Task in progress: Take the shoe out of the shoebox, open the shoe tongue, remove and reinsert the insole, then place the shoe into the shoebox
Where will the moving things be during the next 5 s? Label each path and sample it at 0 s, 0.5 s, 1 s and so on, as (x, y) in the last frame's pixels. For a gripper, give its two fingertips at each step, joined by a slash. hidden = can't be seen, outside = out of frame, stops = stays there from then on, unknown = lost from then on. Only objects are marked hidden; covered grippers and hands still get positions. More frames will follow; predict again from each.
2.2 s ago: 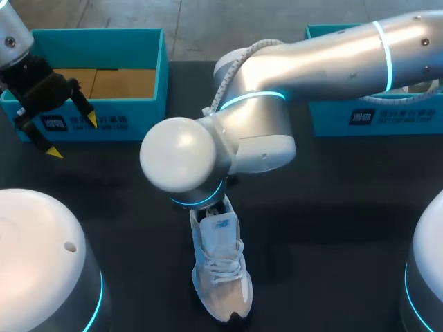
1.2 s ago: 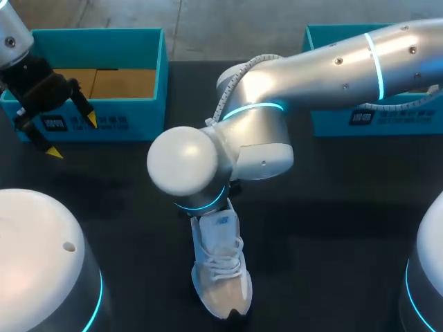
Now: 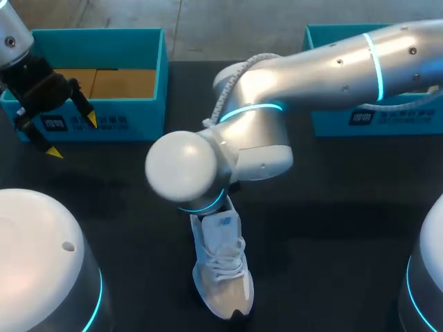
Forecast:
robot's right gripper: (214, 204)/(214, 204) (214, 209)/(214, 209) (208, 214)/(208, 214) (209, 217)/(209, 217) (210, 212)/(210, 212) (215, 216)/(219, 215) (208, 225)/(226, 220) (199, 230)/(231, 221) (196, 233)/(235, 223) (196, 238)/(234, 228) (197, 237)/(236, 228)

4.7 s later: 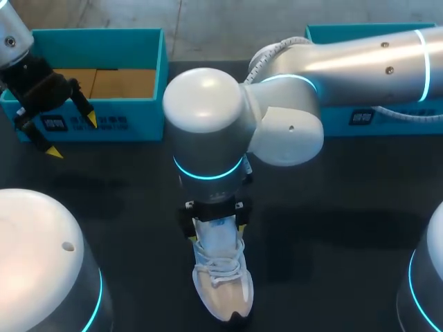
robot's right gripper: (197, 238)/(235, 229) (198, 236)/(237, 228) (202, 237)/(236, 229) (212, 236)/(225, 233) (216, 242)/(227, 239) (218, 234)/(227, 232) (216, 228)/(218, 227) (214, 228)/(217, 227) (215, 235)/(217, 235) (212, 232)/(217, 231) (196, 219)/(212, 211)

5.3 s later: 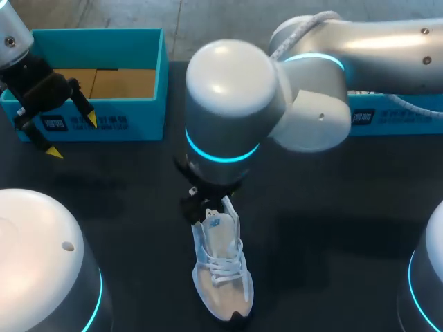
robot's right gripper: (197, 220)/(225, 197) (195, 221)/(214, 189) (205, 214)/(210, 178) (200, 208)/(197, 170) (200, 205)/(191, 168) (209, 198)/(199, 164) (208, 199)/(199, 170) (211, 202)/(200, 172) (213, 200)/(204, 175) (210, 203)/(202, 181) (209, 203)/(204, 189)

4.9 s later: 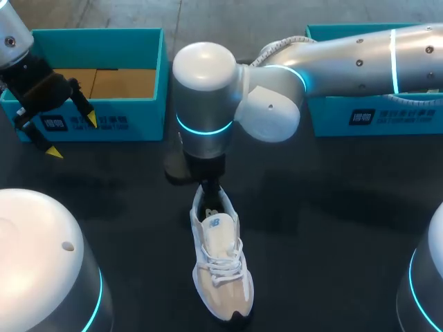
white and beige sneaker: (221, 253) (227, 250) (234, 230) (241, 211) (251, 207) (263, 196) (280, 172) (314, 133) (321, 114) (326, 109) (342, 79)
robot's left gripper: (92, 128)/(62, 155) (92, 128)/(62, 155) (92, 128)/(62, 155) (92, 128)/(62, 155) (92, 128)/(62, 155) (86, 124)/(60, 153) (69, 117)/(58, 146) (40, 103)/(46, 127) (20, 97)/(43, 112) (20, 98)/(47, 109) (7, 94)/(42, 97)
robot's right gripper: (209, 204)/(204, 187) (207, 198)/(206, 193) (215, 184)/(214, 178) (222, 156)/(220, 150) (233, 151)/(231, 146) (242, 143)/(241, 137) (262, 118)/(260, 113) (293, 88)/(291, 83) (301, 69)/(299, 64) (301, 68)/(299, 64) (325, 41)/(323, 37)

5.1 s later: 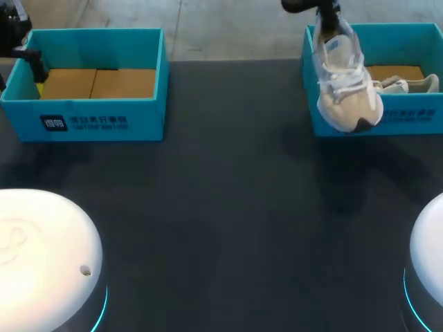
white and beige sneaker: (346, 72) (357, 51) (363, 41) (400, 35) (397, 22) (404, 12) (391, 15) (383, 12) (382, 8) (382, 4) (382, 12)
robot's right gripper: (329, 36)/(327, 31) (345, 12)/(344, 8) (347, 11)/(345, 6) (382, 7)/(380, 3) outside outside outside outside (431, 1)/outside (435, 10)/(441, 9) (440, 25)/outside

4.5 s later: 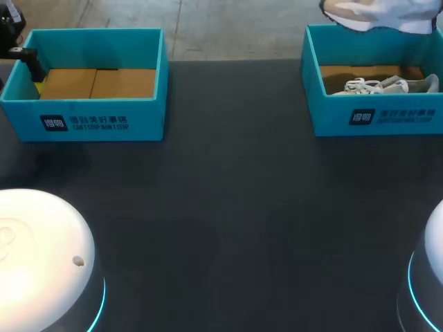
white and beige sneaker: (382, 4) (382, 12) (383, 19) (383, 27) (382, 35) (379, 42) (378, 45) (376, 48) (374, 51) (374, 49) (375, 53)
robot's right gripper: (435, 10)/(441, 9) (440, 25)/outside (436, 34)/(442, 33) (434, 30)/(440, 29) (432, 36)/(437, 34) (428, 41)/(433, 40) (428, 42)/(433, 41) (423, 47)/(429, 46) (423, 51)/(429, 50) stops

